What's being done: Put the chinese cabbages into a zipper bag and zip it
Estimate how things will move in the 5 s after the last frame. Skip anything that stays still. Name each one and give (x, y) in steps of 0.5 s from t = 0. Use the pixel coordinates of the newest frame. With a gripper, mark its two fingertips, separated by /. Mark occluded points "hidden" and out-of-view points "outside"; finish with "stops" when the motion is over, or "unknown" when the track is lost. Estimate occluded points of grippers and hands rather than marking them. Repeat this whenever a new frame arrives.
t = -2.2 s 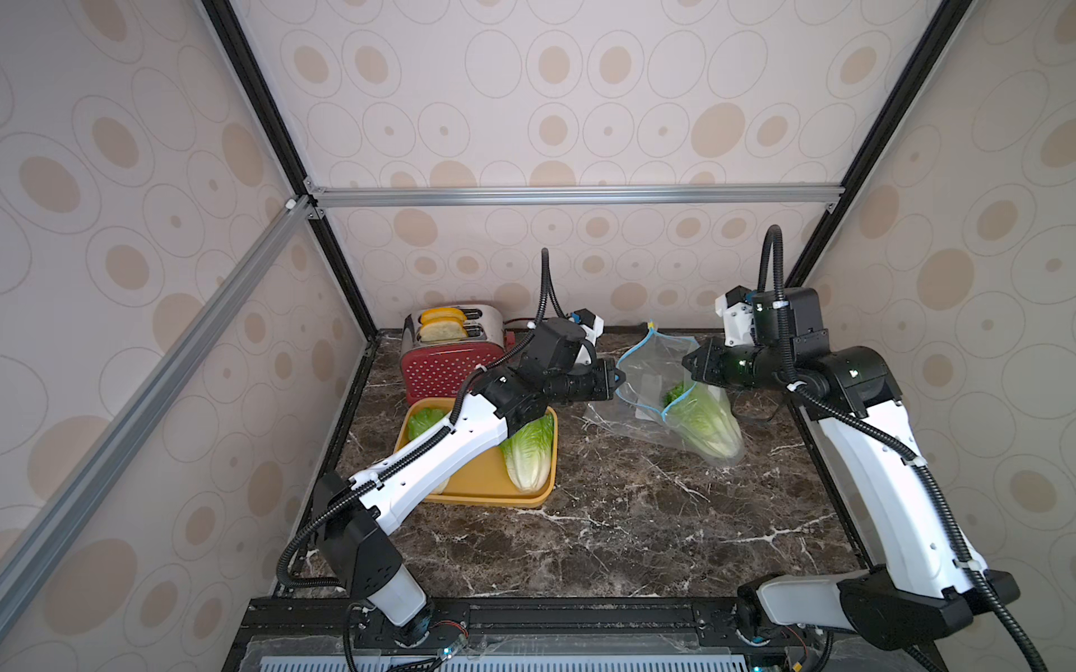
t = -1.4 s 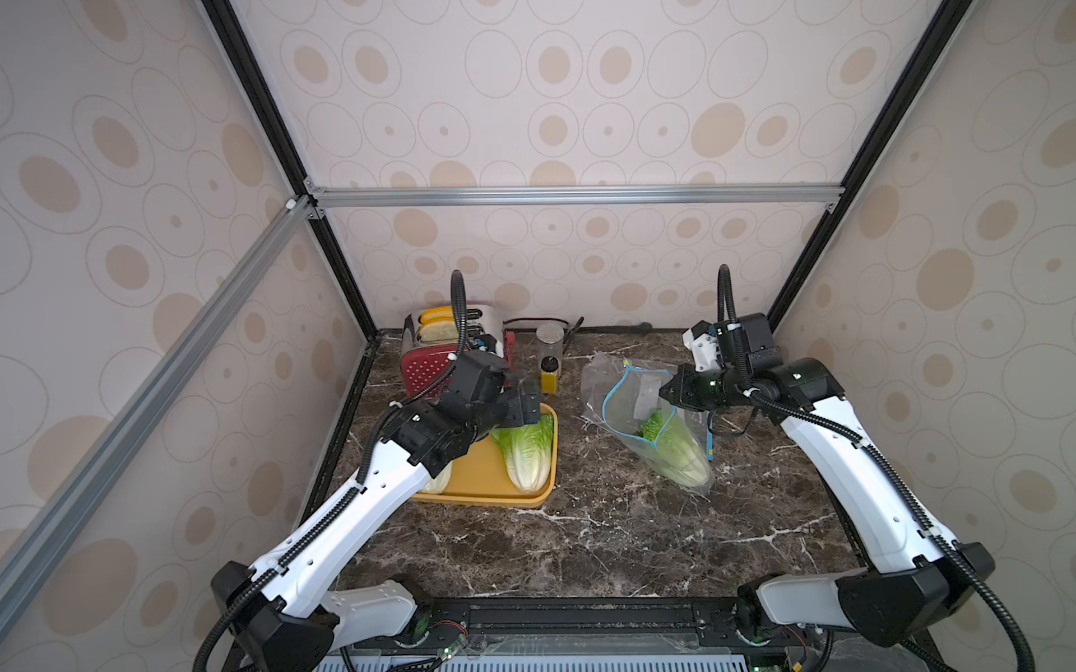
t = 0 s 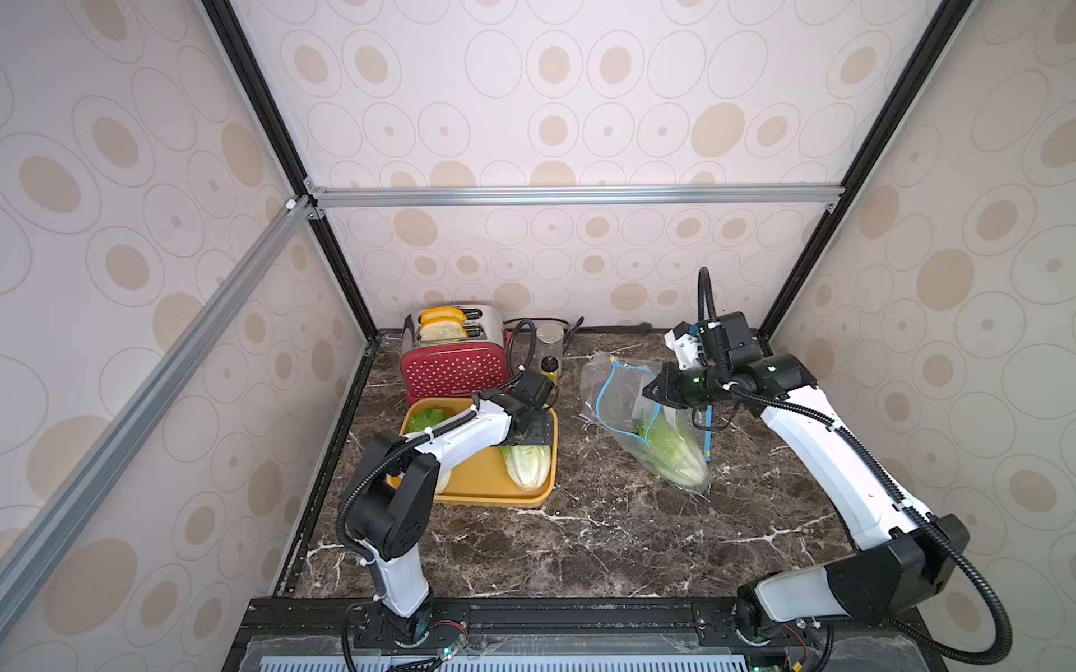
clear zipper bag with blue zip: (652, 422) (652, 422) (652, 422) (652, 422) (648, 424) (634, 428) (631, 421) (637, 405) (636, 400) (630, 400) (626, 397)
chinese cabbage: (672, 449) (672, 449) (672, 449) (672, 449) (666, 448) (641, 449) (632, 441) (641, 426) (641, 423) (635, 427) (631, 424)
chinese cabbage: (526, 450) (526, 426) (525, 402) (551, 365) (605, 349) (619, 366) (615, 376) (613, 377) (609, 380) (606, 384) (609, 389)
robot's left gripper: (503, 433)/(539, 432) (503, 434)/(530, 433) (493, 410)/(520, 407) (520, 351)/(543, 345) (597, 333)/(618, 331) (593, 358)/(613, 357) (589, 355)/(629, 358) (526, 349)/(569, 350) (503, 381)/(539, 376) (541, 393)/(562, 385) (572, 382)/(589, 375)
robot's right gripper: (644, 392)/(645, 393) (645, 392)/(646, 392) (645, 392)/(646, 392) (643, 389)/(644, 390) (641, 388)/(642, 388) (639, 376)/(640, 377) (642, 365)/(643, 365) (639, 352)/(640, 352) (637, 348)/(637, 349) stops

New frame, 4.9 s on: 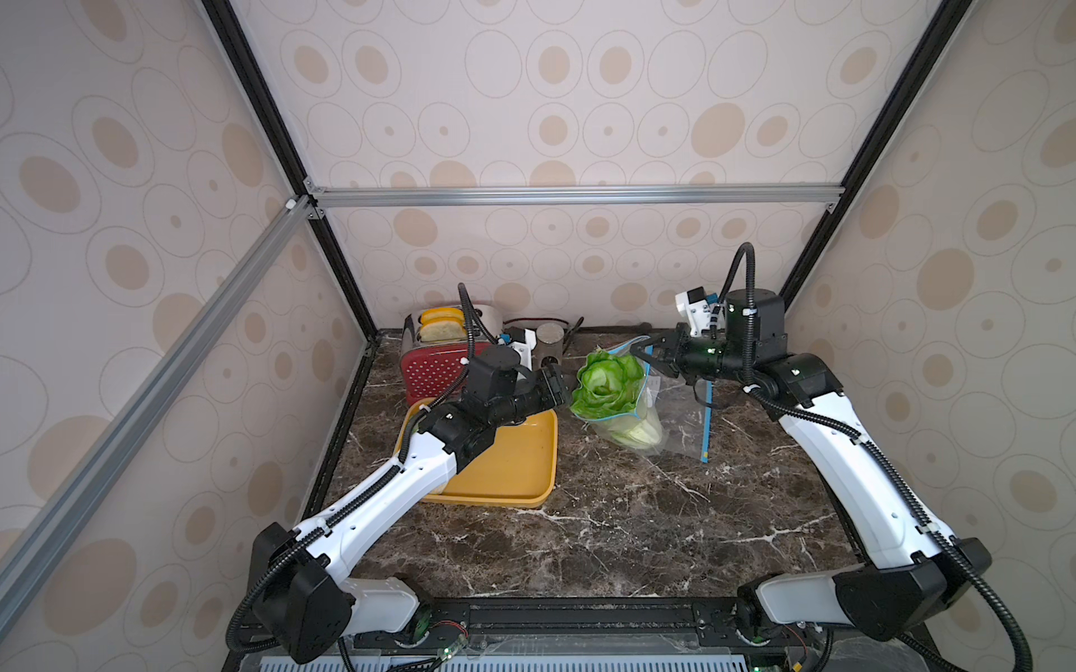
chinese cabbage: (630, 427) (632, 413) (641, 420) (649, 427) (645, 430) (637, 432) (637, 428) (606, 430) stops
robot's left gripper: (564, 383)/(582, 376) (578, 385)/(591, 381) (562, 378)/(571, 377) (537, 409)/(549, 406) (573, 400)/(585, 394) (587, 390)/(596, 385) (589, 395)/(591, 394) (596, 350)/(597, 349) (606, 392)/(607, 392) (609, 381)/(610, 381) (605, 369)/(606, 369)
robot's right gripper: (631, 348)/(632, 349) (631, 348)/(631, 349) (634, 352)/(634, 353) (648, 346)/(649, 347) (647, 345)/(647, 346) (644, 349)/(644, 350) (645, 348)/(645, 349) (653, 359)/(654, 360) (638, 374)/(638, 374) (645, 370)/(669, 378) (643, 409)/(674, 406)

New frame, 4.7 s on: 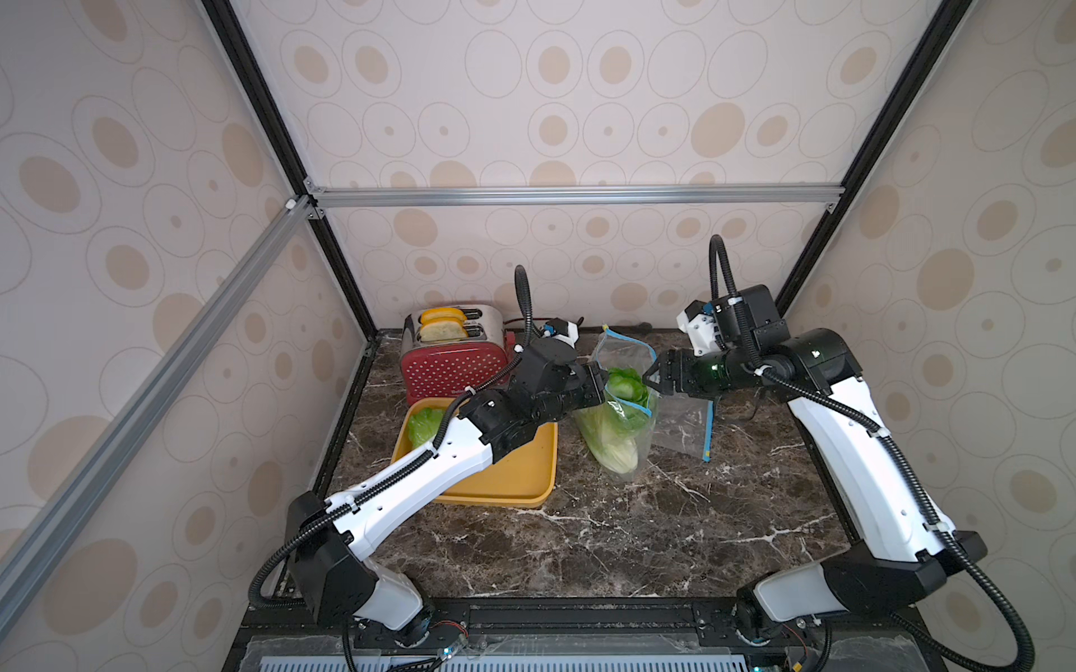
clear zipper bag with blue zip: (617, 405) (617, 403) (615, 402) (620, 409) (642, 420) (638, 420) (635, 420) (639, 411) (642, 402) (656, 389) (656, 384)
chinese cabbage: (609, 438) (607, 437) (605, 437) (614, 447) (647, 462) (643, 467) (641, 474) (644, 465) (647, 457) (666, 445) (665, 442)
chinese cabbage: (624, 400) (622, 398) (618, 401) (625, 410) (641, 417) (633, 417) (625, 417) (628, 408) (630, 400) (644, 387) (643, 382)
robot's left gripper: (606, 375)/(607, 375) (607, 368)/(608, 367) (609, 368)/(611, 367) (559, 347)/(598, 351) (547, 352)/(578, 376) (558, 353)/(574, 373) (577, 344)/(582, 362) (580, 342)/(583, 356) (586, 338)/(587, 352) (587, 341)/(587, 356) (584, 327)/(584, 347)
robot's right gripper: (644, 380)/(677, 385) (642, 413)/(665, 410) (640, 396)/(641, 396) (653, 397)/(654, 397) (681, 395)/(683, 395) (667, 389)/(668, 388) (664, 368)/(665, 367) (667, 355)/(668, 354) (672, 350)/(672, 349) (693, 335)/(694, 334) (703, 318)/(703, 317)

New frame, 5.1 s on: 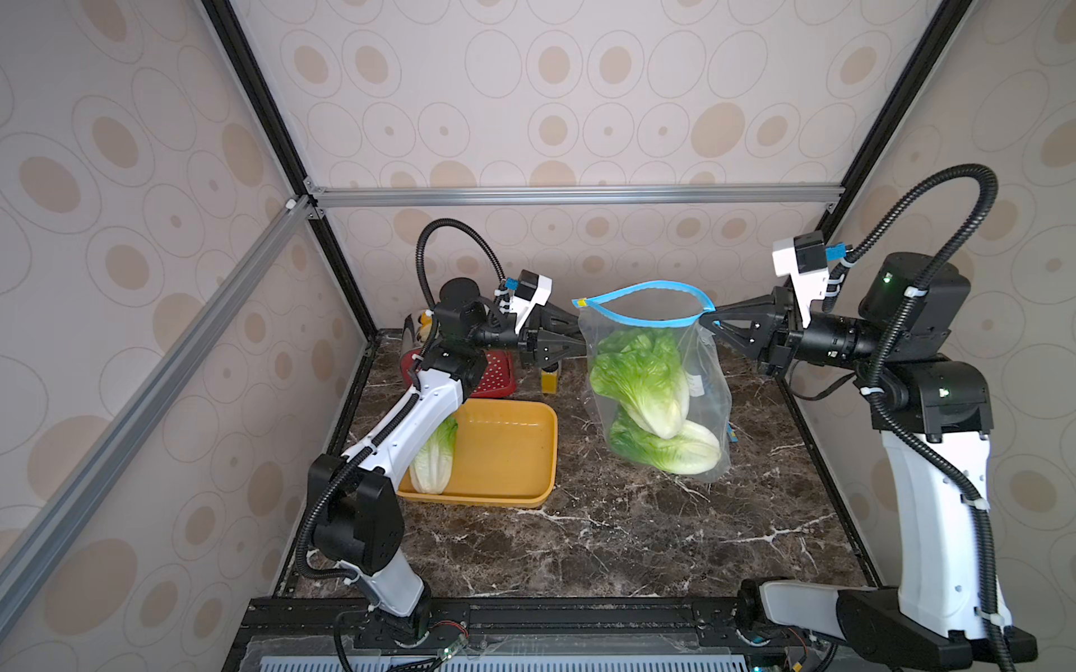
clear zipper bag with blue zip: (656, 383) (659, 371) (649, 368) (661, 378) (604, 374) (598, 384) (618, 398) (612, 395) (604, 386) (621, 397) (614, 394)
chinese cabbage: (664, 442) (671, 432) (646, 427) (664, 438) (568, 392) (546, 398) (567, 431) (558, 430) (546, 402) (567, 418) (558, 408)
chinese cabbage: (642, 381) (646, 373) (634, 366) (649, 375) (603, 383) (607, 396) (636, 410) (630, 412) (615, 405) (632, 415) (622, 412)
robot's left gripper: (585, 324)/(584, 345) (594, 336)/(590, 356) (595, 309)/(594, 331) (605, 310)/(605, 311) (601, 325)/(602, 326) (598, 336)/(598, 337) (604, 338)/(604, 339) (602, 334)/(603, 335) stops
robot's right gripper: (702, 316)/(702, 315) (701, 309)/(701, 307) (700, 315)/(700, 314) (705, 316)/(706, 315) (715, 341)/(731, 329) (646, 338)/(658, 320) (621, 333)/(626, 315) (611, 332)/(612, 324) stops

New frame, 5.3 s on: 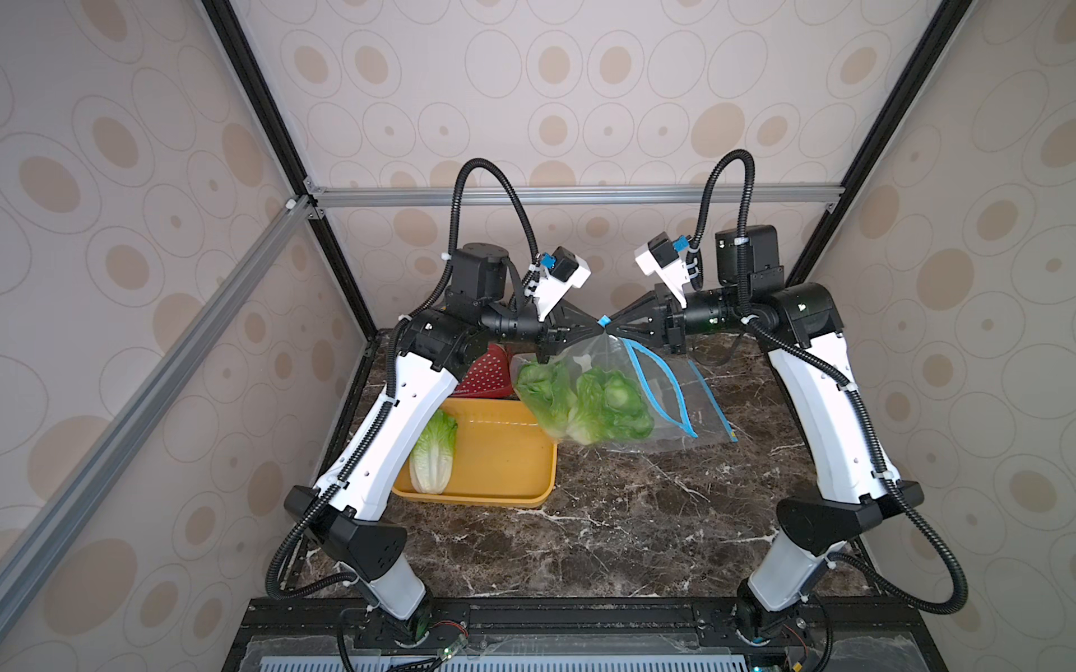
clear zipper bag with blue zip: (604, 390) (610, 382) (607, 375) (591, 364) (663, 404) (782, 419) (752, 433) (725, 440) stops
clear zipper bag with blue zip: (659, 405) (659, 405) (659, 405) (659, 405) (659, 405) (659, 405) (659, 405) (657, 402) (628, 360) (614, 336) (622, 322)
chinese cabbage: (545, 395) (554, 401) (552, 402) (561, 398) (647, 444) (794, 453) (780, 462) (765, 461) (766, 453) stops
chinese cabbage: (609, 407) (621, 400) (616, 392) (607, 375) (677, 410) (792, 435) (749, 448) (717, 452) stops
robot's left gripper: (603, 328)/(604, 329) (600, 325)/(600, 326) (577, 300)/(578, 301) (540, 283)/(541, 284) (532, 291)/(550, 297) (570, 364)/(605, 365) (584, 418)/(622, 421) (605, 415)/(613, 415) (602, 357)/(603, 357) (581, 292)/(582, 292) (602, 280)/(602, 280)
robot's right gripper: (607, 328)/(607, 325) (619, 334)/(620, 331) (639, 334)/(640, 332) (676, 356)/(678, 354) (726, 355)/(730, 355) (798, 380)/(803, 381) (718, 428)/(722, 429) (700, 426)/(712, 430) (694, 394)/(720, 406) (695, 364)/(719, 382) (724, 339)/(730, 368)

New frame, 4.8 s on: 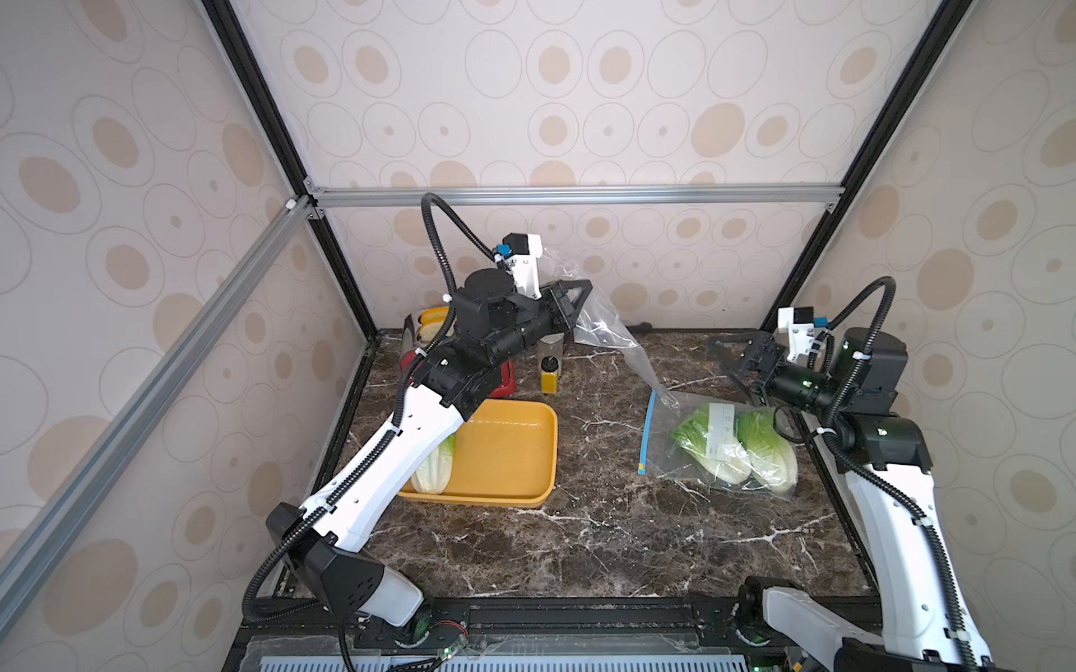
clear zipper bag with blue zip: (614, 333) (641, 301) (671, 299) (677, 325) (679, 348) (678, 385) (658, 395) stops
robot's left gripper: (589, 285)/(590, 285) (619, 249)/(620, 248) (634, 250)/(635, 249) (613, 296)/(614, 295) (560, 333)/(599, 328) (594, 382)/(631, 403) (621, 399)/(649, 432) (643, 404)/(644, 405) (632, 412)/(633, 413) stops
robot's right gripper: (710, 340)/(722, 365) (725, 342)/(722, 375) (739, 315)/(723, 345) (736, 331)/(735, 334) (731, 338)/(731, 339) (682, 372)/(683, 373) (658, 376)/(659, 376) (654, 371)/(661, 375) (708, 371)/(728, 384) (692, 404)/(708, 423) (685, 378)/(695, 398)

